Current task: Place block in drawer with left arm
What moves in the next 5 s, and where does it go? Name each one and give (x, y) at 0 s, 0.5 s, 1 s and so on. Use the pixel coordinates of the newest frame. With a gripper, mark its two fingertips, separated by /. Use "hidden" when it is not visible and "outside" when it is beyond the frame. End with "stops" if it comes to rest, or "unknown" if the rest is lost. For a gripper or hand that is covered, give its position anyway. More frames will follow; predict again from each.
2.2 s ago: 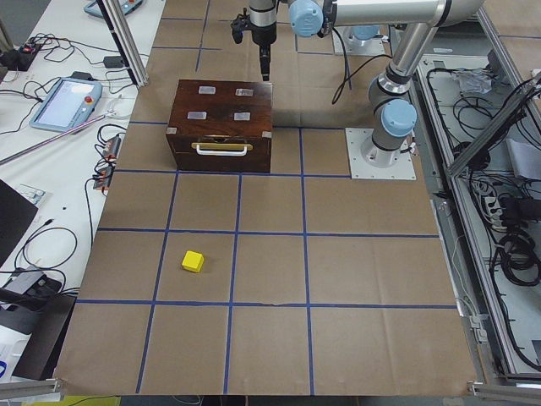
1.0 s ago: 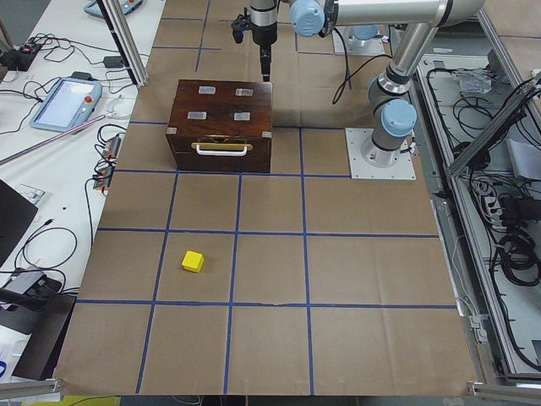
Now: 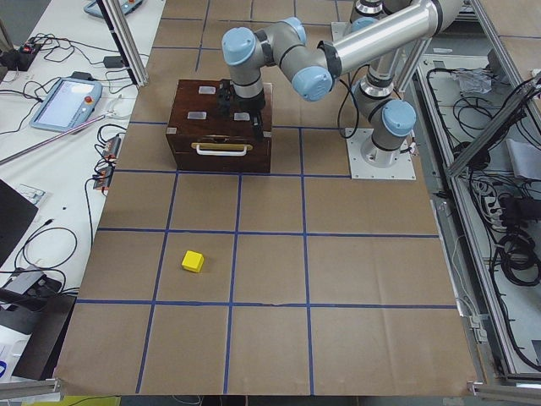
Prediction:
robot's left gripper: (261, 137)/(259, 117) (240, 163)/(239, 140) (224, 168)/(226, 144) (218, 172)/(221, 148) (218, 173)/(220, 149) (218, 175)/(221, 151) (218, 176)/(221, 152) (218, 176)/(220, 152) (219, 180)/(221, 156) (222, 187)/(224, 163) (226, 197)/(228, 172)

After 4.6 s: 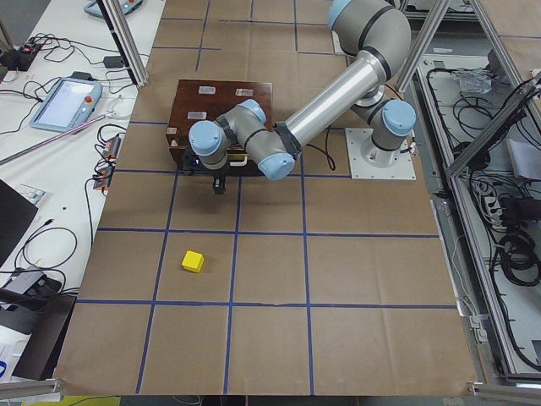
wooden drawer with white handle: (220, 146) (219, 151) (219, 155) (219, 159) (218, 163) stops
robot's left gripper: (223, 188)/(225, 164) (227, 198)/(228, 173) (229, 205)/(230, 181) (231, 211)/(231, 186) (231, 215)/(231, 189) (231, 219)/(232, 193) (231, 222)/(232, 197) (218, 235)/(220, 209) (202, 258)/(207, 231) (194, 268)/(203, 242) (190, 274)/(199, 250)

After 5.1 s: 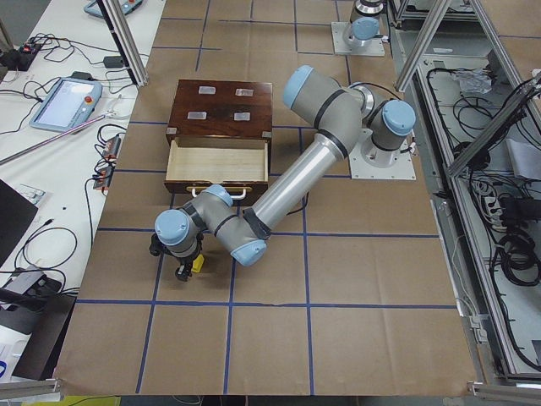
yellow block: (193, 261) (192, 261) (203, 236) (222, 195) (237, 161) (236, 162) (229, 166) (226, 167) stops
robot's left gripper: (189, 274)/(198, 250) (188, 269)/(194, 254) (188, 253)/(195, 238) (212, 203)/(217, 188) (234, 170)/(237, 156) (235, 170)/(237, 157) (226, 175)/(228, 162) (220, 176)/(223, 163) (216, 179)/(221, 157) (217, 157)/(222, 136) (247, 112)/(247, 92)

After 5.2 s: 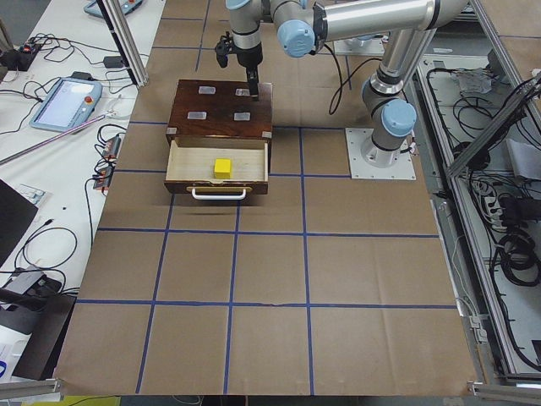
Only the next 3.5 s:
robot's left gripper: (256, 100)/(255, 83) (262, 86)/(259, 70) stops

